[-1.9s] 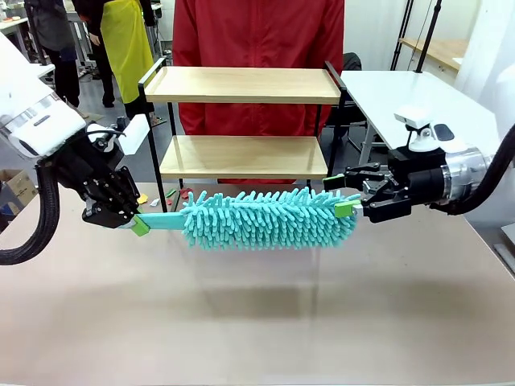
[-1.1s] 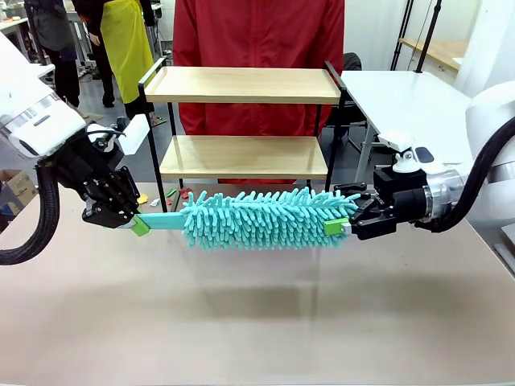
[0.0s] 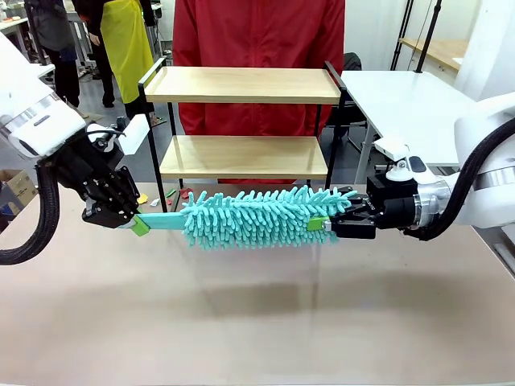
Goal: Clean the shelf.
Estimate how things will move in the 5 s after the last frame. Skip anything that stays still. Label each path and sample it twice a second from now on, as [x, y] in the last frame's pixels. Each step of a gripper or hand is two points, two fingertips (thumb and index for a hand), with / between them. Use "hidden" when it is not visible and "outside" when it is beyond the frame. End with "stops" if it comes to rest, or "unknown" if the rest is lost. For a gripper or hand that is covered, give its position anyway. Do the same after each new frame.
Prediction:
turquoise microfiber duster: [233, 220] [233, 217] [233, 218] [233, 220] [233, 220] [233, 220] [243, 168] [348, 102] [452, 36] [475, 66] [461, 115]
robot's left gripper: [146, 232]/[148, 227] [146, 231]/[148, 227] [136, 240]/[150, 212] [120, 209]/[133, 179] [35, 190]/[59, 161] [5, 192]/[30, 164] stops
robot's right gripper: [302, 213]/[306, 225] [303, 214]/[305, 219] [303, 216]/[305, 221] [304, 217]/[305, 221] [304, 217]/[305, 221] [304, 217]/[305, 221] [323, 167]/[324, 171] [431, 46]/[432, 47] [500, 54]/[498, 54] outside [498, 129]/[492, 128]

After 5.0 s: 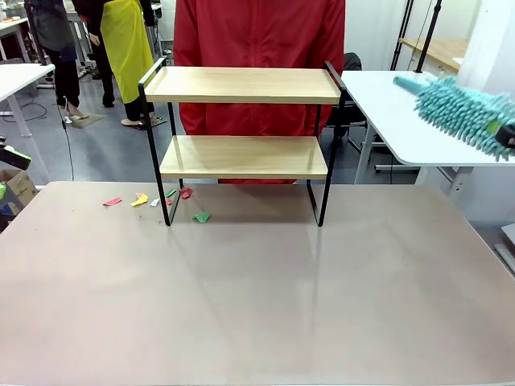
turquoise microfiber duster: [461, 115] [455, 139] [454, 138] [453, 138] [453, 137] [453, 137] [453, 133] [451, 129] [451, 129] [454, 134] [436, 138]
human hand: outside outside outside outside [431, 93]/[407, 125] [420, 107]/[405, 125] [416, 107]/[404, 123] [412, 104]/[401, 121] [413, 105]/[401, 121] [414, 109]/[402, 125] [399, 114]/[392, 130]
robot's right gripper: [498, 129]/[492, 128] [486, 151]/[481, 151] [485, 151]/[480, 150] [485, 151]/[480, 150] [485, 150]/[480, 149] [490, 151]/[477, 149] [505, 144]/[484, 140] outside outside outside outside

